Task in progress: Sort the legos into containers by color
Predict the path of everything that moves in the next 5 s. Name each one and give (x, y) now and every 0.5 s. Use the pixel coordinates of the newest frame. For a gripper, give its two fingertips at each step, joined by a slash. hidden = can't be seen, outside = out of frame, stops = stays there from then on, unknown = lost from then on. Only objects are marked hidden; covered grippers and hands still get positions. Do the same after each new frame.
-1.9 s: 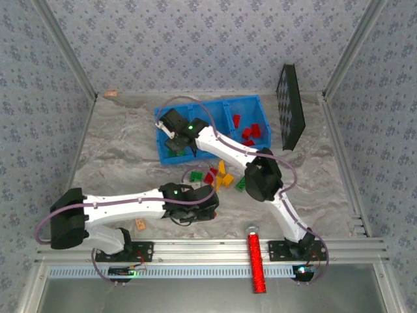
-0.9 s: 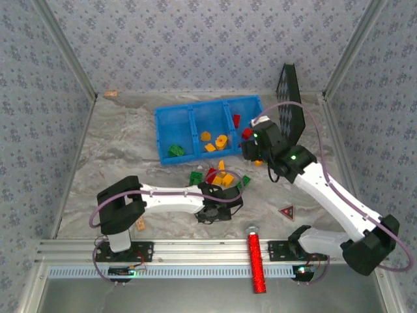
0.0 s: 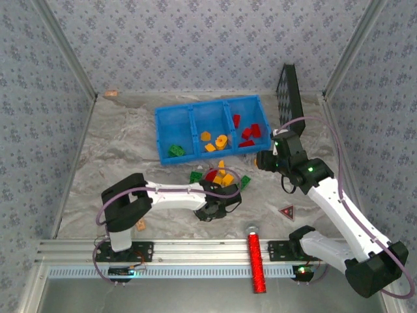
robot's left gripper: (207, 214)/(216, 213) (217, 208)/(224, 208) (239, 153)/(246, 151) (248, 128)/(255, 127) (246, 131)/(255, 130) (246, 132)/(257, 130) (248, 114)/(260, 113) (223, 99)/(239, 100) (166, 138)/(183, 137) (142, 183)/(159, 178) (141, 206)/(156, 198)
robot's right gripper: (261, 157)/(276, 156) (271, 159)/(284, 164) (267, 176)/(279, 183) (264, 179)/(277, 186) (261, 179)/(273, 186) (254, 181)/(267, 187) (240, 179)/(254, 185) (235, 182)/(244, 185) (239, 186)/(245, 187) (206, 130)/(212, 129) (176, 139)/(181, 136)

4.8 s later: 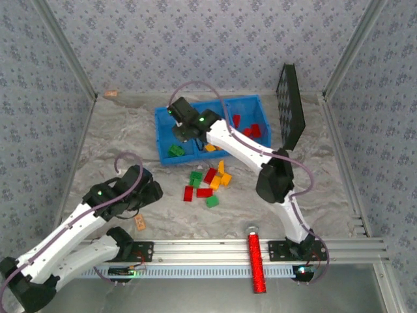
green square brick: (212, 202) (212, 202) (212, 202) (212, 202) (212, 202) (212, 202) (212, 202) (212, 202) (201, 199) hidden hidden
robot's left gripper: (142, 198)/(157, 191) (143, 212)/(158, 204) (154, 213)/(170, 206) (187, 204)/(205, 198) (199, 204)/(216, 198) (205, 204)/(222, 198) (201, 201)/(217, 195) (205, 206)/(217, 202) (197, 207)/(206, 204) (181, 152)/(191, 148) (177, 136)/(186, 133)
robot's right gripper: (182, 131)/(186, 128) (174, 143)/(180, 137) (174, 144)/(182, 137) (200, 121)/(217, 112) (258, 135)/(278, 135) (268, 138)/(288, 144) (269, 143)/(288, 150) (268, 147)/(286, 154) (259, 153)/(276, 159) (252, 161)/(268, 166) (253, 162)/(266, 167)

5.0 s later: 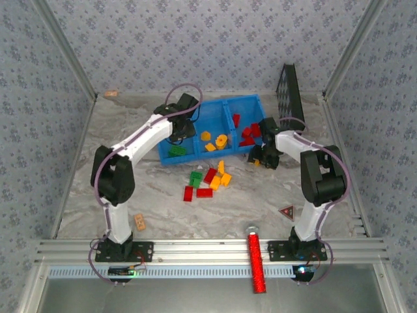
small yellow brick: (259, 161) (259, 162) (259, 162) hidden hidden hidden hidden hidden (213, 139) stops
robot's left gripper: (177, 136)/(186, 133) (177, 140)/(186, 138) (175, 144)/(188, 141) (177, 133)/(191, 129) (168, 148)/(184, 145) (170, 180)/(186, 179) (179, 182)/(195, 182) (185, 178)/(200, 178) (188, 180)/(202, 181) (190, 184)/(201, 184) (187, 184)/(195, 185)
robot's right gripper: (253, 162)/(266, 166) (254, 160)/(263, 162) (255, 162)/(261, 163) (249, 148)/(254, 148) (223, 129)/(227, 129) (213, 136)/(217, 135) (210, 141)/(219, 139) (214, 136)/(225, 133) (228, 151)/(243, 149) (238, 152)/(253, 152) (232, 168)/(247, 168)

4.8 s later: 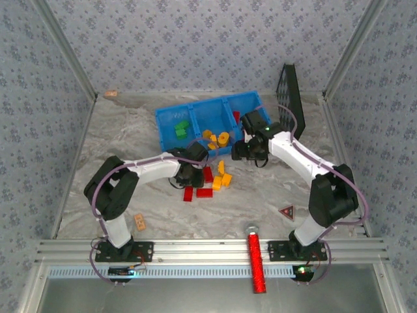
yellow square brick: (226, 179) (226, 179) (226, 180) (226, 181) (227, 182) (229, 183) (231, 185) (240, 183) hidden hidden hidden
robot's left gripper: (190, 184)/(199, 184) (184, 160)/(192, 160) (173, 136)/(182, 135) (174, 130)/(182, 129) (173, 132)/(186, 131) (172, 133)/(187, 131) (171, 135)/(186, 134) (171, 127)/(186, 125) (168, 162)/(185, 163) (180, 181)/(196, 184) (185, 182)/(202, 185)
robot's right gripper: (236, 156)/(251, 156) (225, 175)/(240, 176) (219, 179)/(236, 180) (219, 179)/(234, 180) (222, 177)/(230, 178) (224, 178)/(233, 179) (227, 180)/(233, 180) (236, 177)/(242, 178) (228, 134)/(233, 134) (215, 124)/(220, 124) (212, 128)/(220, 127)

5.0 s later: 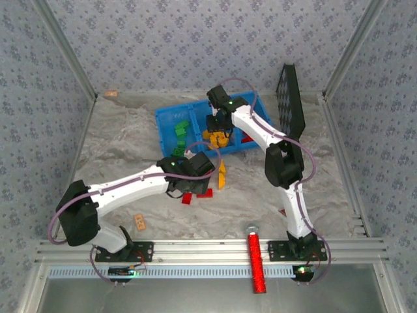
green studded brick: hidden hidden (196, 176) hidden hidden hidden hidden hidden (185, 138) stops
robot's left gripper: (185, 182)/(202, 185) (177, 174)/(193, 176) (183, 172)/(199, 174) (186, 174)/(202, 175) (194, 175)/(203, 175) (190, 177)/(195, 176) (183, 144)/(189, 143) (175, 132)/(181, 131) (175, 133)/(186, 132) (169, 117)/(181, 114) (160, 119)/(173, 116)
robot's right gripper: (212, 128)/(220, 127) (213, 129)/(224, 127) (225, 137)/(239, 134) (233, 148)/(247, 146) (235, 148)/(250, 146) (237, 160)/(251, 158) (218, 189)/(233, 182) (208, 204)/(210, 182) (206, 205)/(202, 186) (204, 201)/(201, 187) (205, 197)/(204, 191)

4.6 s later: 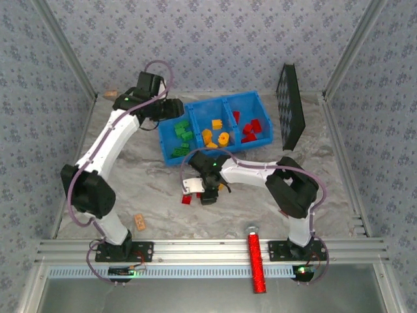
long red brick: (204, 193) hidden hidden hidden hidden hidden hidden (246, 113) stops
robot's left gripper: (167, 113)/(180, 110) (157, 125)/(171, 122) (154, 146)/(168, 143) (189, 173)/(203, 173) (208, 186)/(222, 187) (217, 184)/(231, 185) (216, 185)/(230, 187) (215, 185)/(225, 186) (217, 185)/(222, 185) (211, 158)/(216, 158) (209, 118)/(214, 118)
robot's right gripper: (204, 200)/(202, 188) (206, 195)/(205, 189) (234, 155)/(237, 149) (256, 121)/(262, 118) (251, 109)/(256, 107) (248, 110)/(255, 106) (246, 111)/(254, 106) (248, 109)/(259, 104) (258, 122)/(273, 118) (246, 140)/(261, 138) (214, 163)/(228, 160)

